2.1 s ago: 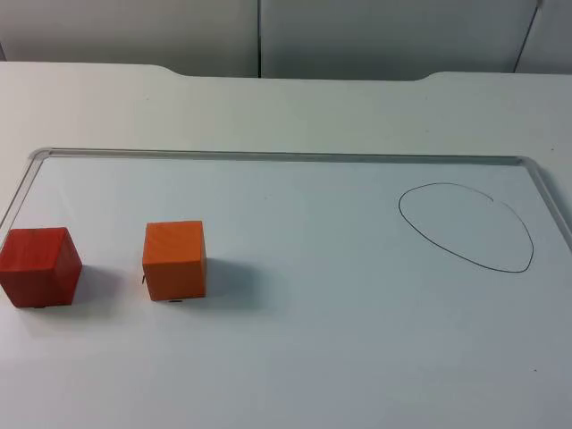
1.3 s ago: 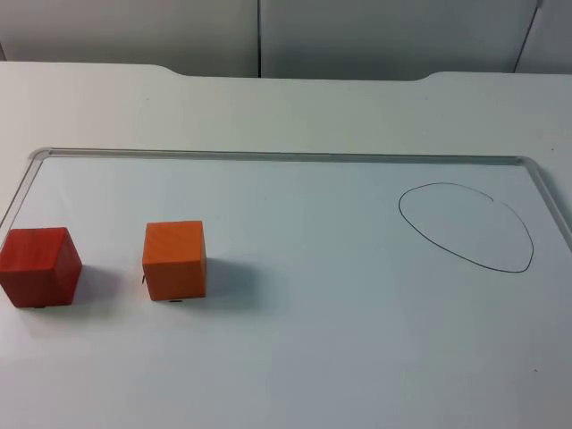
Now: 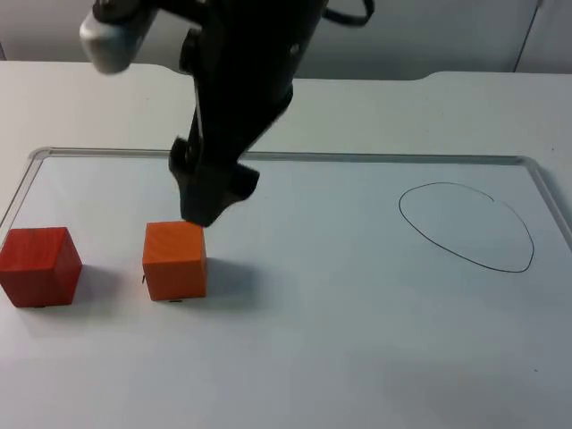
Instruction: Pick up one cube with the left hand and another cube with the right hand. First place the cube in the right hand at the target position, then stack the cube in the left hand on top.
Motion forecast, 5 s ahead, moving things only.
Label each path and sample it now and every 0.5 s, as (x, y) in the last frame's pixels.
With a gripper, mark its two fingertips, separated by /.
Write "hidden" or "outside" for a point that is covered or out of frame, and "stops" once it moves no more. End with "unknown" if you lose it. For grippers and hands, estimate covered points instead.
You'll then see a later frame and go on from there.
left gripper: outside outside outside outside outside outside outside outside (85, 168)/(0, 170) (87, 212)/(0, 214) (90, 252)/(0, 254)
right gripper: (198, 223)/(207, 172) (187, 259)/(197, 204) (177, 294)/(187, 236) outside outside outside outside outside outside outside outside

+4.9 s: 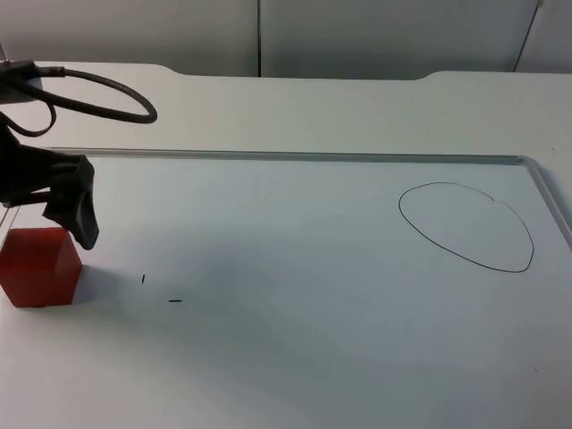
orange cube: hidden hidden hidden hidden hidden hidden hidden hidden (495, 188) (470, 209) (472, 213)
left gripper: (89, 248)/(0, 249) (91, 269)/(0, 271) (73, 274)/(0, 273) outside outside outside outside outside outside outside outside
right gripper: outside outside outside outside outside outside outside outside (470, 200)/(527, 180) (445, 220)/(500, 201) (445, 226)/(503, 206)

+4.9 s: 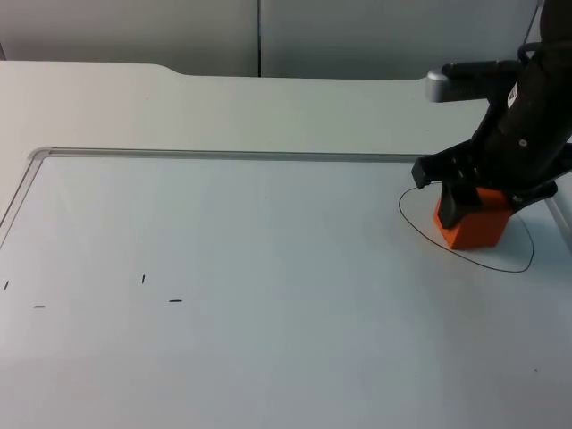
red cube: hidden hidden hidden hidden (404, 44) (437, 90) (496, 102) (528, 118) (515, 137) (499, 152) (509, 167)
left gripper: outside outside outside outside (440, 55)/(384, 21) (468, 106)/(419, 70) (525, 116)/(483, 82) (556, 135)/(519, 101) (540, 154)/(510, 120) (519, 167)/(496, 133) (532, 185)/(506, 150)
right gripper: (446, 226)/(502, 206) (442, 227)/(507, 206) (442, 67)/(547, 64) outside outside outside outside outside outside outside outside

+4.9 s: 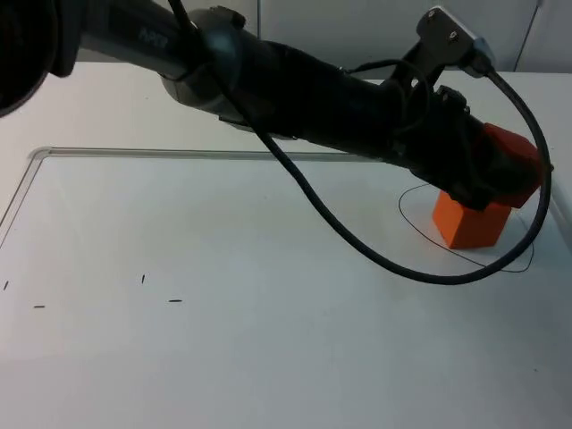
red cube: (509, 165) (511, 176) (507, 166) (509, 171) (498, 169) (491, 169) (494, 174) stops
left gripper: (532, 183)/(506, 148) (534, 194)/(509, 158) (530, 183)/(504, 148) (533, 186)/(508, 150) (522, 183)/(498, 149) (514, 181)/(491, 148) (514, 191)/(488, 155) (494, 217)/(465, 170) outside outside outside

